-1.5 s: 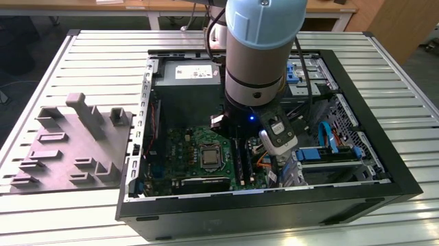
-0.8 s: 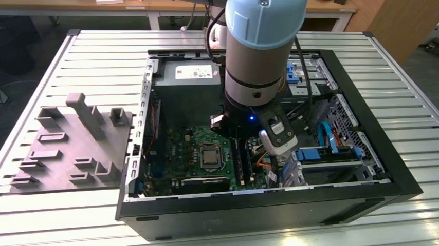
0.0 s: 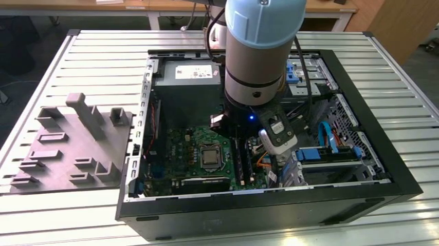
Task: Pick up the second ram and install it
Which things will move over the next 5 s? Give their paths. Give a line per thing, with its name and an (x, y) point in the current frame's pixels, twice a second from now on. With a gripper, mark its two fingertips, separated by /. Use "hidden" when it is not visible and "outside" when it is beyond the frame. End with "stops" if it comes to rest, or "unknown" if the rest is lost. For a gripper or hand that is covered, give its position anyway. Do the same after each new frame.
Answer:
gripper: (241, 143)/(241, 143) (241, 141)/(241, 141) (240, 138)/(240, 138) (239, 135)/(239, 135) (239, 133)/(239, 133) (238, 130)/(238, 130) stops

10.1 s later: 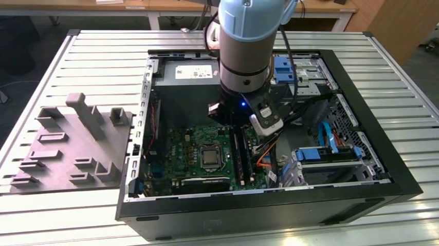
gripper: (236, 132)/(236, 132) (236, 132)/(236, 132) (237, 130)/(237, 130) (237, 127)/(237, 127) (237, 126)/(237, 126) (237, 126)/(237, 126) (238, 129)/(238, 129) (239, 135)/(239, 135) (240, 140)/(240, 140) (240, 143)/(240, 143) (241, 147)/(241, 147)

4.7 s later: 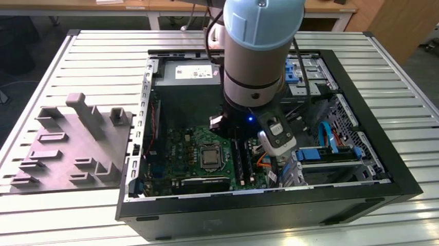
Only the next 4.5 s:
gripper: (241, 144)/(241, 144) (241, 148)/(241, 148) (242, 151)/(241, 151) (242, 153)/(242, 153) (242, 155)/(242, 155) (242, 157)/(242, 157) stops

